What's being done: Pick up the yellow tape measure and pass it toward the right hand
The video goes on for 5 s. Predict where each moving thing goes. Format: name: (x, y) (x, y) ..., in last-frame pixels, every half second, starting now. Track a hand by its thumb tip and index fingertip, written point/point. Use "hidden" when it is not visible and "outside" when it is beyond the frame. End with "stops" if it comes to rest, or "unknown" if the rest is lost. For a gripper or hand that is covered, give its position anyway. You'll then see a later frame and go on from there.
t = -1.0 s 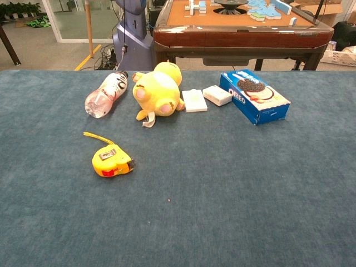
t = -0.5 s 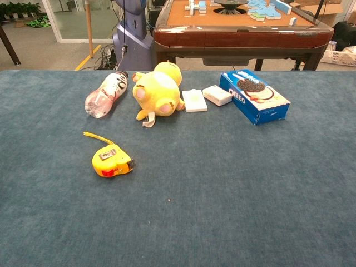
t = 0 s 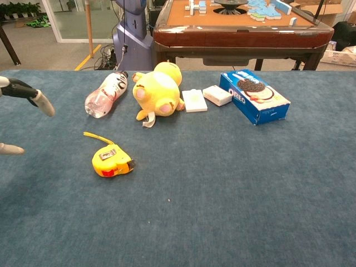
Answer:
yellow tape measure: (112, 161) (112, 161) (112, 161) (105, 166) (105, 166) (108, 163) (108, 161) (110, 160) (108, 124) (120, 82) (135, 64)
left robot hand: (24, 151)/(53, 115) (72, 162)/(111, 122) (89, 176)/(130, 141) (71, 180)/(104, 152) (87, 184)/(120, 151) (90, 176)/(119, 144) (92, 175)/(117, 146) (97, 175)/(115, 148) (96, 141)/(112, 110) (108, 102)/(121, 65) (124, 86)/(135, 47)
right robot hand: outside outside outside outside outside outside outside outside outside (263, 37)/(248, 11) (207, 53)/(197, 28)

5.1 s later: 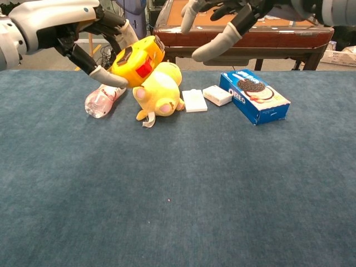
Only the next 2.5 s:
yellow tape measure: (137, 62) (142, 61) (145, 62) (143, 63) (139, 66) (137, 69)
left robot hand: (127, 84)/(137, 45) (132, 84)/(142, 43) (135, 85)/(145, 42) (131, 86)/(143, 44) (128, 88)/(139, 48) (126, 91)/(137, 51)
right robot hand: (194, 57)/(184, 32) (178, 60)/(172, 37) (169, 63)/(164, 39) (170, 66)/(168, 44) (172, 63)/(175, 48) (175, 54)/(175, 48)

